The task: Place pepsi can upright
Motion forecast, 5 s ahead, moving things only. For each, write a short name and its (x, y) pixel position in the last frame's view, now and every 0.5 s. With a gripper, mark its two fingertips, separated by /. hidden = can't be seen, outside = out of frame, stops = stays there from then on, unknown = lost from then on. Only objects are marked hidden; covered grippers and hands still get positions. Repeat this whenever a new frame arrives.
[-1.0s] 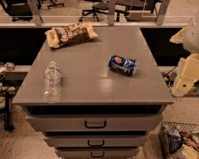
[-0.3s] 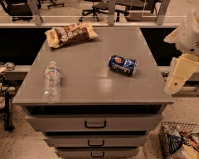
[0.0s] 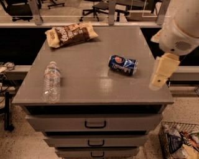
blue Pepsi can: (123, 65) (123, 65) (123, 65) (123, 65) (123, 65) (123, 64) (122, 61) (120, 54) (118, 47) (117, 45) (115, 44)
robot gripper: (154, 88)/(152, 40) (132, 83)/(134, 37) (118, 80)/(122, 38) (116, 78)/(120, 44) (114, 76)/(119, 50) (112, 74)/(118, 54) (112, 69)/(116, 52) (109, 60)/(113, 45) (106, 52)/(109, 37) (106, 49)/(108, 33) (103, 47)/(106, 32)

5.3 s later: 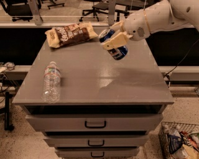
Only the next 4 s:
blue Pepsi can: (113, 44) (108, 42) (102, 42) (96, 44) (93, 46) (93, 51) (92, 56) stops
robot gripper: (102, 46)/(104, 31) (97, 43)/(100, 28) (91, 42)/(96, 28) (86, 43)/(93, 30) (84, 44)/(90, 32) (84, 49)/(90, 37) (83, 56)/(90, 42) (94, 65)/(106, 39) (109, 69)/(122, 38)

